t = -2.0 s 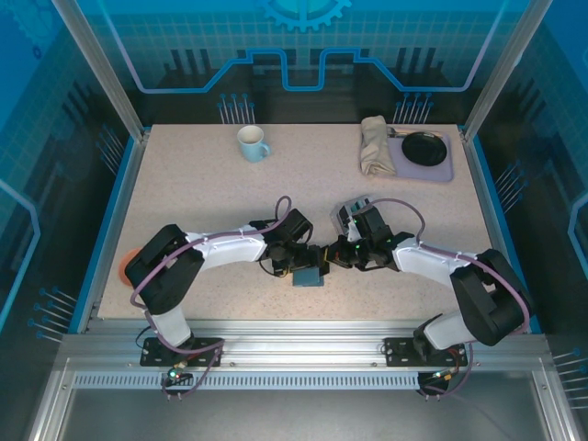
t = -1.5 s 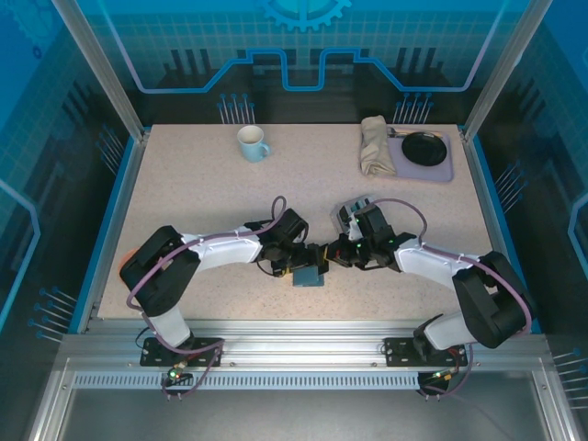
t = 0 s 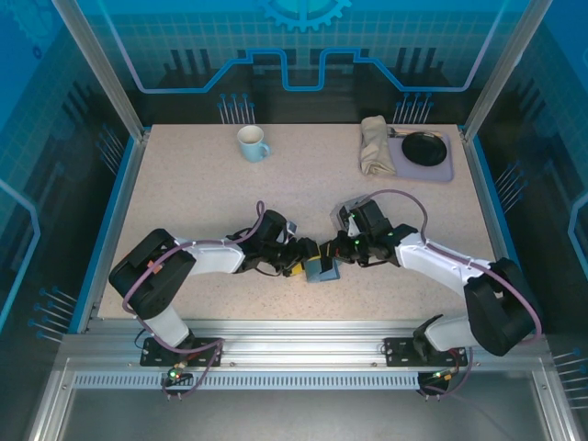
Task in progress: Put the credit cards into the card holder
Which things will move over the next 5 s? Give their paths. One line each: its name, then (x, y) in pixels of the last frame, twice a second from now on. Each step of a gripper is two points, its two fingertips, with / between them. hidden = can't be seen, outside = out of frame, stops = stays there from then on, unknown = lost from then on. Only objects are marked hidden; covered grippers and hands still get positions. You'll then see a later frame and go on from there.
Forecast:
black credit card: (326, 256) (325, 255) (323, 255) (318, 255) (314, 255) stops
robot's left gripper: (306, 266)/(319, 256) (308, 265)/(320, 255) (304, 269)/(320, 254) (293, 267)/(308, 257) (292, 269)/(311, 256) (298, 264)/(307, 258) (300, 255)/(301, 255) (289, 261)/(289, 261) (287, 267)/(287, 267) stops
robot's right gripper: (330, 253)/(330, 253) (329, 255)/(330, 255) (325, 252)/(325, 252) (321, 252)/(321, 252) (317, 250)/(317, 250) (316, 251)/(316, 251) (317, 253)/(317, 253) (327, 258)/(327, 258) (318, 254)/(318, 254) (323, 254)/(323, 254) (314, 252)/(314, 252)

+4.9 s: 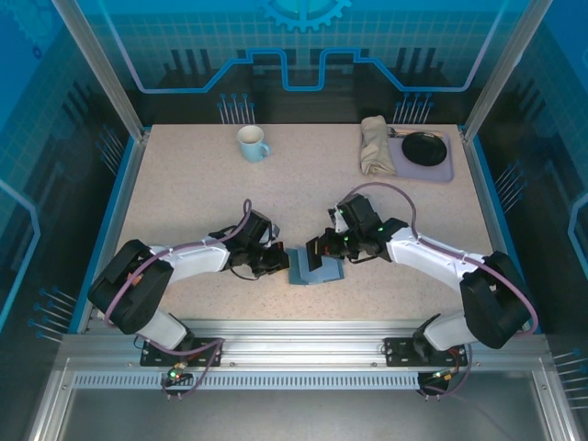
black credit card: (314, 255) (308, 264) (314, 264) (311, 266) (306, 267) (305, 268) (304, 269) (302, 269) (299, 270) (296, 271) (293, 273)
robot's left gripper: (288, 267)/(288, 267) (288, 268)/(288, 268) (287, 269)/(287, 269) (287, 271)/(287, 271) (287, 272)/(287, 272) (287, 272)/(287, 272) (287, 272)/(287, 272) (287, 272)/(287, 272) (284, 273)/(284, 273) (281, 275)/(281, 275) (268, 265)/(282, 263)
robot's right gripper: (318, 250)/(318, 250) (313, 259)/(313, 259) (322, 258)/(322, 258) (316, 261)/(316, 261) (308, 263)/(309, 264) (312, 266)/(316, 267) (314, 264)/(319, 265) (307, 265)/(310, 265) (312, 257)/(318, 258) (324, 267)/(329, 267) (347, 201)/(371, 202)

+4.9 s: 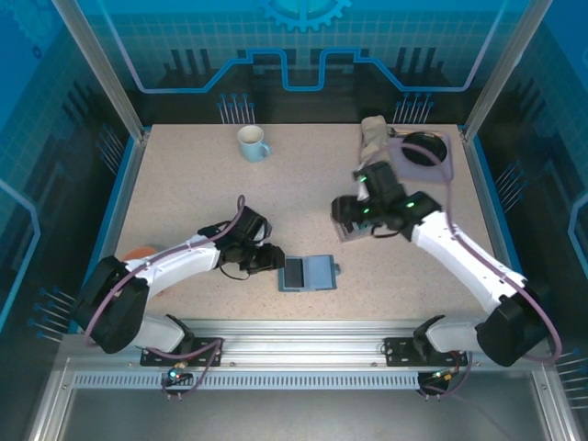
green credit card: (357, 217) (353, 218) (337, 221) (329, 225) stops
clear plastic box of cards: (356, 219) (352, 220) (336, 224) (329, 226) stops
robot's left gripper: (269, 267)/(282, 265) (274, 253)/(294, 248) (282, 258)/(302, 254) (280, 256)/(300, 251) (277, 247)/(296, 239) (296, 230)/(310, 221) (300, 237)/(313, 227) stops
robot's right gripper: (337, 211)/(359, 211) (360, 199)/(386, 206) (337, 204)/(355, 212) (333, 209)/(352, 215) (331, 215)/(345, 212) (330, 221)/(342, 218) (328, 224)/(341, 220) (329, 225)/(340, 221) (332, 223)/(341, 219) stops

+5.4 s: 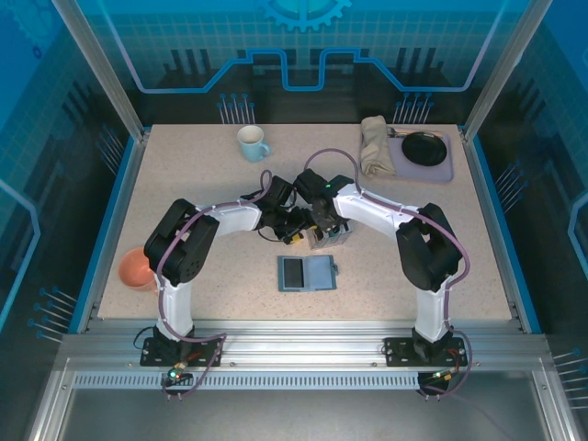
green credit card: (329, 225) (330, 224) (331, 222) (332, 219) (327, 215) (320, 212) (317, 218) (296, 266) (298, 272) (302, 272) (307, 273)
robot's left gripper: (302, 237)/(314, 228) (302, 237)/(314, 228) (302, 237)/(314, 228) (297, 231)/(312, 219) (303, 227)/(312, 217) (313, 218)/(315, 214) (311, 219)/(311, 219) (292, 266)/(292, 266) (295, 273)/(295, 273) (301, 275)/(301, 275) (303, 272)/(303, 272)
robot's right gripper: (334, 220)/(339, 217) (335, 219)/(340, 216) (334, 215)/(334, 215) (344, 213)/(344, 213) (332, 210)/(332, 210) (328, 210)/(329, 210) (328, 216)/(334, 220) (322, 263)/(343, 264) (325, 270)/(341, 270) (330, 272)/(338, 273) (330, 272)/(338, 273)

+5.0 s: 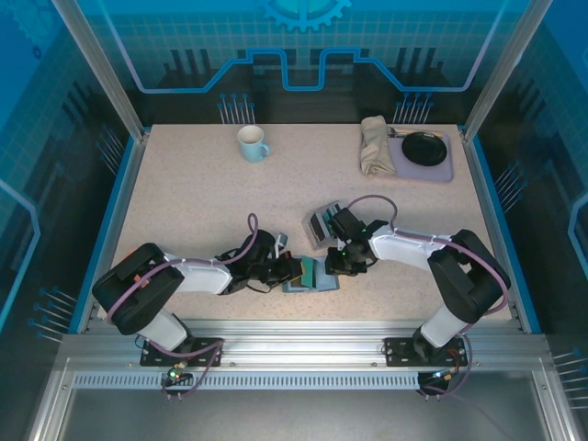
robot's left gripper: (303, 272)/(303, 272) (308, 276)/(308, 276) (304, 278)/(307, 277) (303, 275)/(303, 275) (308, 274)/(308, 274) (311, 277)/(314, 275) (305, 279)/(306, 279) (309, 278)/(311, 278) (309, 279)/(313, 278) (295, 264)/(305, 261) (296, 232)/(310, 224)
robot's right gripper: (330, 272)/(338, 273) (330, 272)/(338, 273) (330, 271)/(338, 273) (330, 271)/(338, 273) (330, 271)/(337, 273) (330, 271)/(337, 273) (329, 271)/(337, 273) (329, 271)/(337, 273) (329, 270)/(338, 273) (342, 233)/(361, 239) (344, 207)/(363, 208)

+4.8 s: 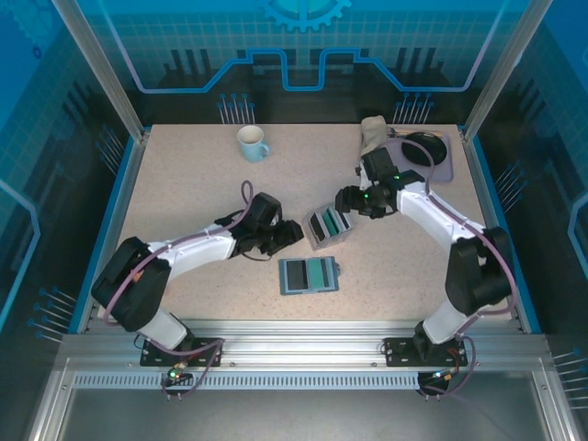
robot's left gripper: (286, 244)/(300, 237) (299, 235)/(313, 227) (302, 239)/(313, 231) stops
robot's right gripper: (340, 207)/(361, 210) (345, 211)/(363, 210) (342, 217)/(361, 213) (339, 218)/(357, 213) (340, 216)/(356, 212) (336, 219)/(353, 213) (340, 215)/(355, 210) (341, 215)/(350, 212) (342, 213)/(347, 211) (339, 212)/(347, 209) (335, 218)/(348, 213)

